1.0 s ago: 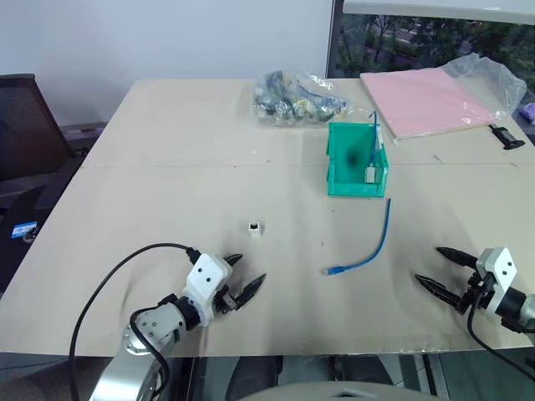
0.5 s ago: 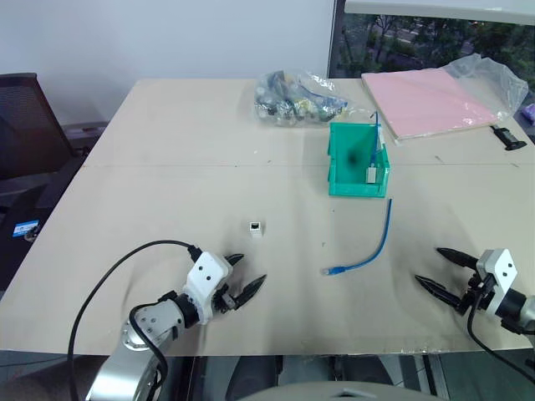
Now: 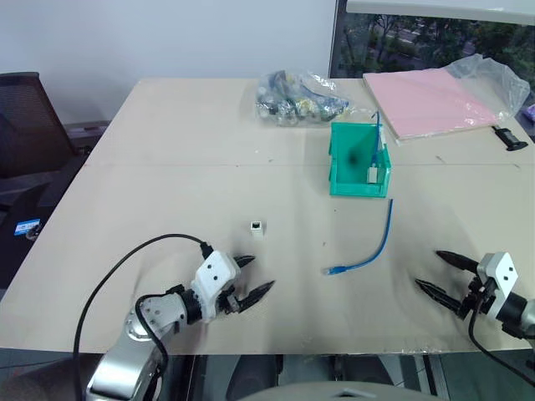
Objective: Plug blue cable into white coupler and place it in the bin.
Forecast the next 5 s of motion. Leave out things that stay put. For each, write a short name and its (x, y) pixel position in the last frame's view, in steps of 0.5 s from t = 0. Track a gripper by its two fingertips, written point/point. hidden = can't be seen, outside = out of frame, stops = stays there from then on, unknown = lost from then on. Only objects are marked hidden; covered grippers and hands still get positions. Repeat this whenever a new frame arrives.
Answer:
blue network cable: (372, 251) (372, 251) (372, 251) (379, 245) (394, 232) (405, 222) (409, 217) (410, 211) (425, 191) stops
white coupler: (257, 229) (257, 229) (257, 229) (257, 229) (257, 229) (257, 229) (257, 229) (257, 229) (257, 229) (257, 229) (254, 218)
left gripper: (256, 257)/(276, 281) (320, 246)/(327, 280) (333, 258)/(339, 291) (343, 260)/(345, 266) (366, 244)/(367, 248) (376, 236)/(374, 241) (376, 238)/(376, 241) (351, 240)/(364, 266) (237, 216)/(274, 232) (236, 217)/(271, 227) (245, 212)/(264, 217)
right gripper: (435, 251)/(414, 279) (431, 254)/(410, 284) (430, 269)/(415, 312) (426, 269)/(411, 312) (405, 253)/(388, 278) (375, 230)/(365, 242) (378, 230)/(374, 233) (380, 222)/(377, 226) (396, 200)/(393, 203) (392, 197)/(389, 201) (391, 200)/(388, 204)

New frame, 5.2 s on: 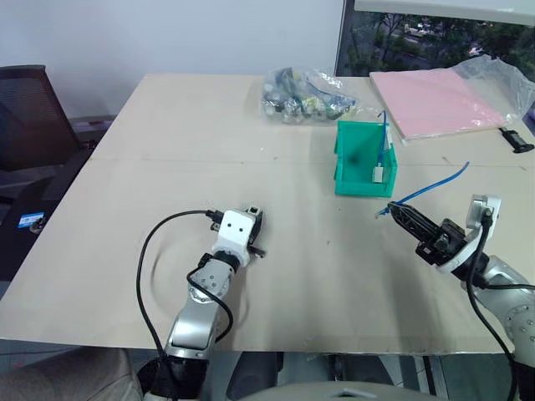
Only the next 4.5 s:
blue network cable: (424, 190) (387, 179) (368, 175) (368, 179) (367, 180) (364, 181) (362, 181) (382, 140) (390, 106) (369, 129)
white coupler: (253, 214) (308, 227) (335, 235) (336, 236) (335, 236) (333, 236) (332, 236) (347, 196) (366, 156) (359, 162)
left gripper: (248, 211)/(262, 212) (309, 224)/(315, 233) (338, 233)/(341, 246) (339, 233)/(342, 246) (338, 233)/(341, 245) (337, 233)/(339, 245) (335, 233)/(338, 245) (317, 192)/(330, 219) (289, 158)/(318, 178) (289, 156)/(319, 176)
right gripper: (391, 201)/(388, 206) (352, 207)/(349, 213) (333, 216)/(331, 223) (336, 220)/(334, 227) (336, 221)/(334, 228) (334, 222)/(333, 228) (333, 222)/(331, 229) (352, 177)/(349, 184) (395, 106)/(378, 113) (437, 70)/(401, 78)

